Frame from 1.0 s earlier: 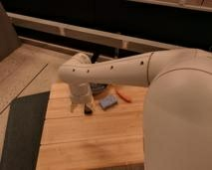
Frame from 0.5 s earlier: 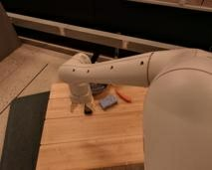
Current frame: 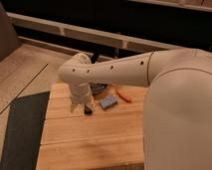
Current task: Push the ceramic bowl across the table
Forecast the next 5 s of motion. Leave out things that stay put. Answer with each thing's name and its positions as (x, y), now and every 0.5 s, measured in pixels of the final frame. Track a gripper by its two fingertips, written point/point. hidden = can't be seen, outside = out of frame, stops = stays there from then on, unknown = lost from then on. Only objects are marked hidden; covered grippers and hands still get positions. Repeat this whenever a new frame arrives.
robot's right gripper: (73, 112)/(94, 109) (73, 112)/(94, 109) (73, 112)/(94, 109) (79, 96)/(100, 93) (82, 87)/(103, 84) (97, 85)/(115, 84) (95, 92)/(112, 93) (95, 92)/(112, 93) (92, 96)/(109, 95) (95, 97)/(110, 94) (93, 95)/(108, 92)

